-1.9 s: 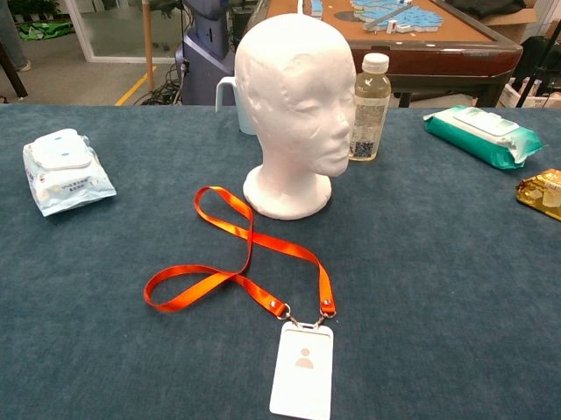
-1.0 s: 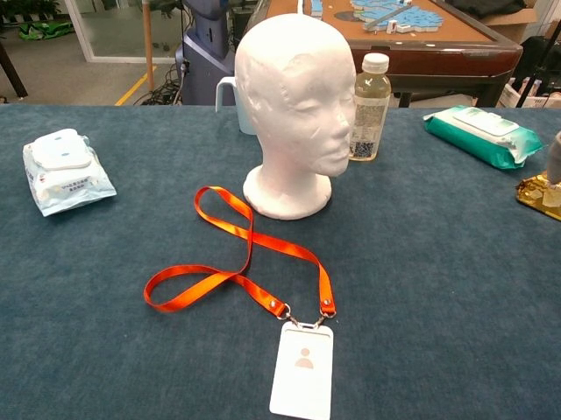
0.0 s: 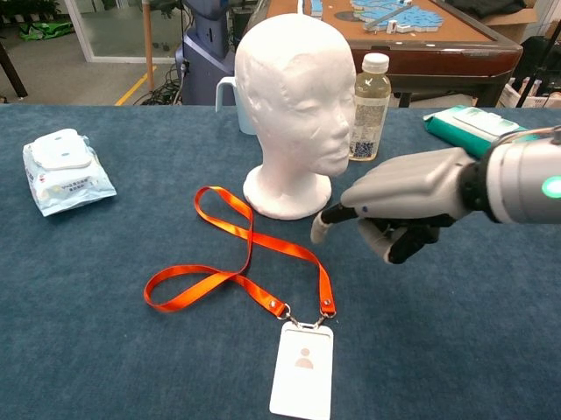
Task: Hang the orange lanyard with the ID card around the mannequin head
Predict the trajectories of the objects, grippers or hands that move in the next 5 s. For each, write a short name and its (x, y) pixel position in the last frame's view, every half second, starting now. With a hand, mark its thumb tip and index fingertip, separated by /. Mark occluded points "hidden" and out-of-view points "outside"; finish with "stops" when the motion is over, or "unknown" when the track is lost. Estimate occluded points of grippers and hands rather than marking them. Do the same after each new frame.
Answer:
orange lanyard with ID card: (265, 306) (265, 306) (267, 307) (289, 297) (319, 289) (324, 289) stops
left robot hand: outside outside outside outside outside (0, 214)/(30, 184) (60, 256)/(113, 245) (142, 292)/(197, 284) (184, 301)/(237, 292) (201, 313)/(250, 304) (190, 293)/(234, 286)
right robot hand: (375, 240)/(316, 241) (349, 257)/(302, 260) (364, 262)/(320, 264) (427, 260)/(375, 258) (481, 263)/(415, 250) (469, 233)/(395, 214) (505, 205)/(421, 185) (526, 207)/(438, 185) (541, 204)/(451, 180) (550, 202)/(460, 179) (554, 201)/(463, 178)

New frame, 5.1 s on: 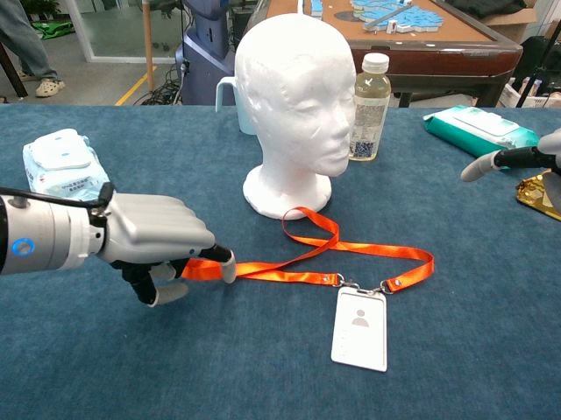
orange lanyard with ID card: (322, 285) (323, 283) (323, 283) (323, 283) (312, 282) (292, 284) (291, 284) (295, 284) (313, 284) (322, 285) (322, 286)
left robot hand: (187, 288)/(230, 281) (157, 250)/(195, 241) (150, 250)/(191, 239) (152, 251)/(190, 242) (130, 254)/(168, 245) (96, 259)/(137, 251) (93, 256)/(134, 248) (88, 251)/(130, 242) (72, 246)/(115, 235) (60, 240)/(103, 229) (55, 231)/(99, 220)
right robot hand: (555, 201)/(464, 178) (558, 199)/(465, 177) (559, 202)/(467, 180) (559, 204)/(472, 181) (559, 206)/(473, 184) (545, 230)/(452, 205) (472, 252)/(401, 235) (454, 274)/(393, 258) (511, 293)/(434, 273) (546, 300)/(459, 277) (552, 293)/(466, 267)

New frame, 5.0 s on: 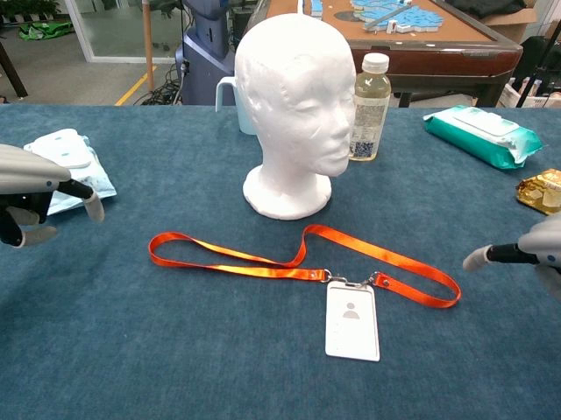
orange lanyard with ID card: (322, 286) (322, 286) (322, 286) (321, 286) (320, 286) (314, 286) (309, 286) stops
left robot hand: (55, 231)/(99, 220) (110, 249)/(158, 236) (117, 253)/(160, 241) (121, 261)/(164, 250) (111, 260)/(153, 250) (99, 258)/(141, 245) (87, 254)/(130, 238) (91, 257)/(140, 235) (104, 251)/(152, 221) (129, 240)/(162, 218) (146, 240)/(171, 222)
right robot hand: (552, 293)/(466, 267) (495, 262)/(410, 241) (479, 259)/(402, 241) (479, 268)/(404, 249) (491, 287)/(417, 268) (515, 298)/(441, 279) (539, 299)/(457, 275) (516, 279)/(433, 253) (500, 246)/(428, 210) (503, 236)/(447, 192) (512, 237)/(455, 194)

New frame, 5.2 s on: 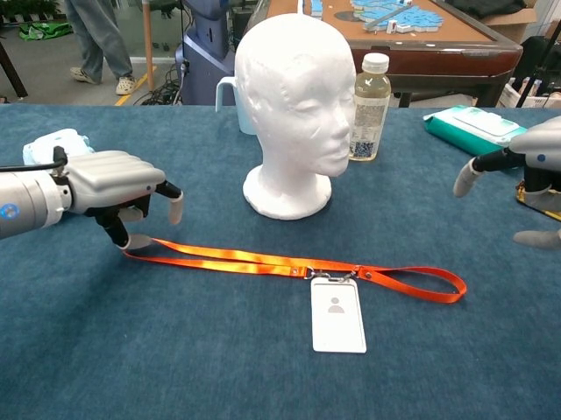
left robot hand: (152, 240)/(174, 223) (158, 248)/(181, 231) (174, 244)/(195, 228) (171, 241)/(190, 225) (166, 248)/(186, 232) (177, 246)/(194, 230) (194, 245)/(208, 232) (194, 244)/(201, 235) (194, 241)/(196, 235) (191, 238)/(193, 234) (186, 237)/(188, 233)
right robot hand: (515, 237)/(458, 194) (520, 240)/(462, 198) (526, 244)/(468, 203) (527, 247)/(469, 207) (525, 251)/(467, 210) (531, 251)/(472, 211) (537, 252)/(477, 211) (537, 253)/(478, 212) (537, 248)/(480, 209) (525, 244)/(477, 213) (482, 253)/(451, 231)

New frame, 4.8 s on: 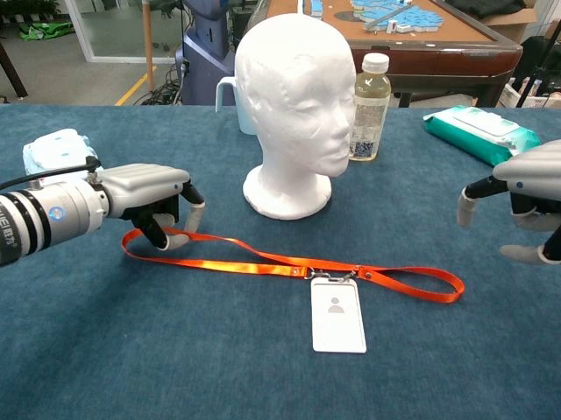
left robot hand: (188, 237)/(189, 234) (182, 235)/(184, 232) (183, 235)/(185, 232) (181, 234)/(183, 231) (183, 237)/(185, 233) (183, 237)/(185, 233) (182, 236)/(184, 233) (190, 239)/(192, 235) (208, 248)/(211, 243) (223, 246)/(226, 241) (225, 242)/(228, 238)
right robot hand: (501, 250)/(464, 226) (444, 259)/(424, 241) (416, 269)/(401, 249) (401, 272)/(387, 253) (398, 262)/(385, 244) (393, 268)/(389, 255) (390, 267)/(394, 260) (399, 262)/(407, 256) (421, 257)/(429, 252) (424, 258)/(422, 248) (412, 266)/(395, 240)

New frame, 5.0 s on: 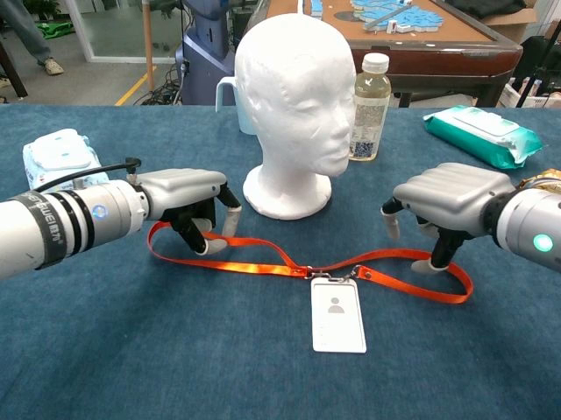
orange lanyard with ID card: (318, 283) (317, 283) (317, 283) (317, 283) (316, 283) (316, 280) (317, 273) (324, 232) (331, 194) (340, 180) (354, 150)
left robot hand: (225, 242)/(228, 238) (221, 241)/(224, 236) (218, 241)/(221, 236) (218, 241)/(220, 236) (216, 240)/(218, 235) (214, 229)/(217, 224) (218, 207)/(219, 201) (236, 101)/(238, 93) outside outside outside
right robot hand: (412, 266)/(395, 240) (378, 261)/(365, 241) (366, 262)/(362, 251) (363, 260)/(365, 254) (362, 259)/(366, 254) (364, 250)/(369, 244) (370, 227)/(376, 220) (404, 131)/(411, 124) (426, 25)/(435, 17) outside outside

